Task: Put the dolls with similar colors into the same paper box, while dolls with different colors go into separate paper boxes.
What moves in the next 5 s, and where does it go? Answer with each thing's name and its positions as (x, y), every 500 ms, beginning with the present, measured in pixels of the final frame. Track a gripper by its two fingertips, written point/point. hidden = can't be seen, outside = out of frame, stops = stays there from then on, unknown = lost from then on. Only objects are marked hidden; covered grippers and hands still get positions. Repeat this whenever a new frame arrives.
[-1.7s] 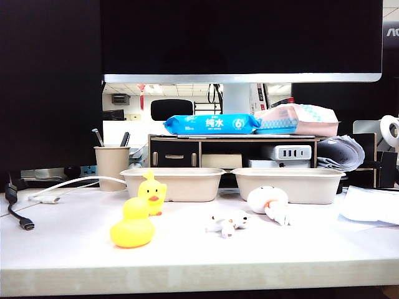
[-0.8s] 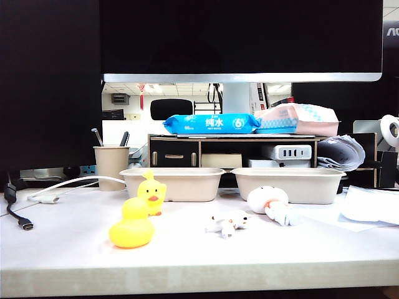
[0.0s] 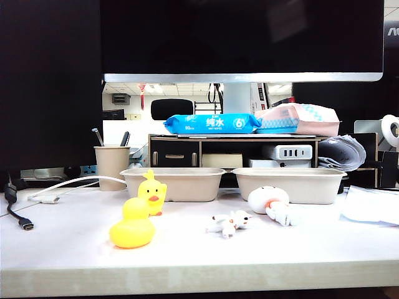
yellow waving duck with tuft: (152, 195) (152, 195) (152, 195) (152, 195) (152, 195) (151, 196) (151, 173) (152, 129) (152, 139) (152, 173) (161, 179)
robot's right gripper: outside/(194, 4) (118, 139)/(170, 166) (123, 179)/(176, 184) (119, 205)/(171, 207) (113, 209)/(163, 211) (123, 211)/(157, 212) (129, 202)/(153, 204) (144, 129)/(163, 134) (139, 143)/(157, 147) (130, 148)/(158, 155) (141, 112)/(176, 119)

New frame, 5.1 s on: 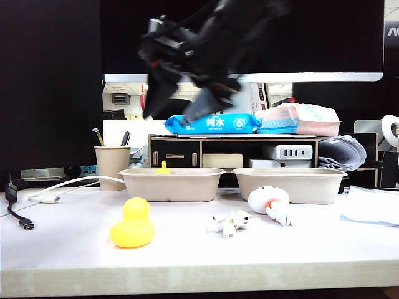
round yellow rubber duck: (133, 225) (133, 225) (133, 225) (133, 225) (133, 225) (133, 225) (133, 225) (133, 225) (135, 224) (136, 223) (155, 206)
robot's right gripper: (146, 118)/(182, 125) (122, 148)/(192, 156) (94, 169)/(166, 169) (98, 187)/(169, 183) (82, 207)/(159, 203) (90, 215)/(163, 209) (80, 239)/(154, 227) (98, 244)/(167, 233) (89, 241)/(146, 233) (109, 241)/(140, 236) (121, 228)/(139, 226)

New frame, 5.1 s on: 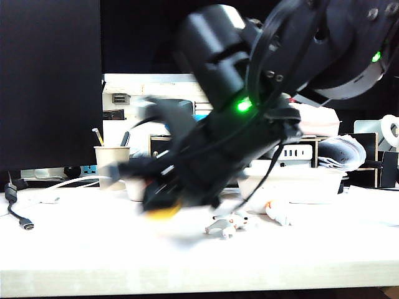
round yellow rubber duck: (161, 201) (183, 156) (180, 158) (183, 179) (184, 183) (184, 183) (184, 183) hidden hidden hidden hidden
white toy dog with brown spots: (230, 224) (230, 224) (230, 224) (230, 224) (230, 224) (230, 224) (230, 224) (230, 224) (226, 222) (242, 233) (244, 234)
robot's right gripper: (137, 214)/(154, 213) (179, 131)/(190, 132) (167, 163)/(178, 163) (163, 151)/(192, 152) (181, 143)/(218, 141) (206, 215)/(259, 208) (197, 231)/(252, 220) (193, 238)/(247, 226) (193, 236)/(247, 224) (202, 232)/(232, 227) (199, 231)/(234, 226)

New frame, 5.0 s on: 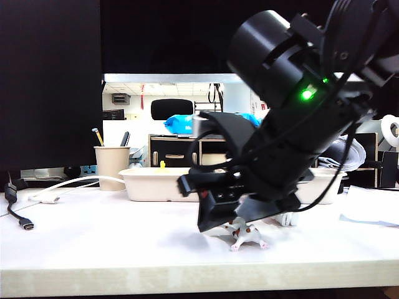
white toy dog with brown spots: (244, 234) (244, 234) (244, 235) (244, 235) (244, 235) (245, 236) (248, 227) (233, 177) (276, 136) hidden hidden
robot's right gripper: (198, 232)/(234, 226) (204, 197)/(253, 192) (202, 232)/(261, 218) (209, 238)/(270, 228) (216, 248)/(266, 239) (222, 246)/(259, 240) (232, 240)/(258, 237) (206, 186)/(230, 185) (264, 134)/(281, 135) (250, 151)/(282, 151) (255, 130)/(296, 131)

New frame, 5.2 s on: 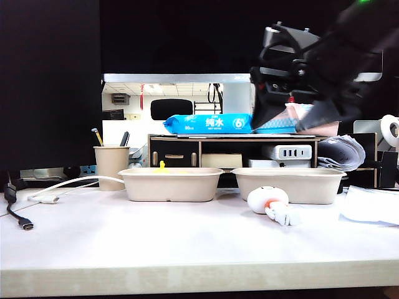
white round-headed doll with orange scarf: (272, 204) (272, 204) (272, 204) (271, 205) (270, 205) (263, 205) (258, 202) (229, 197) (204, 200) stops
robot's left gripper: outside outside outside outside (25, 164)/(25, 164) (25, 164)/(25, 164) (25, 164)/(25, 164) (25, 164)/(25, 164) (25, 164)/(25, 164) (24, 164)/(24, 164) (8, 164)/(8, 164)
robot's right gripper: (255, 128)/(298, 130) (262, 174)/(309, 175) (247, 210)/(294, 212) (243, 214)/(290, 216) (242, 214)/(288, 216) (248, 214)/(277, 216) (251, 213)/(272, 215) (247, 164)/(262, 167) (219, 161)/(251, 169) (194, 180)/(238, 188) (184, 198)/(226, 200)

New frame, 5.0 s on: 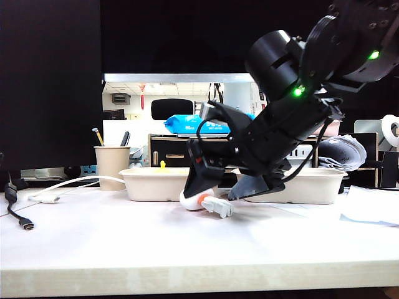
white round-headed doll with orange scarf: (204, 200) (204, 200) (204, 200) (201, 197) (195, 176) (220, 150) (262, 145) (287, 152) hidden hidden hidden
robot's left gripper: (9, 164)/(9, 164) (8, 164)/(8, 164) (8, 164)/(8, 164) (8, 164)/(8, 164) (8, 164)/(8, 164) (25, 164)/(25, 164) (40, 189)/(40, 189) (40, 186)/(40, 186) (26, 160)/(26, 160) outside outside
robot's right gripper: (184, 197)/(226, 200) (182, 209)/(224, 209) (189, 210)/(215, 210) (193, 210)/(211, 210) (187, 190)/(202, 191) (213, 149)/(227, 151) (262, 150)/(277, 150) (279, 155)/(298, 154) (283, 131)/(298, 131) (322, 11)/(323, 11) outside

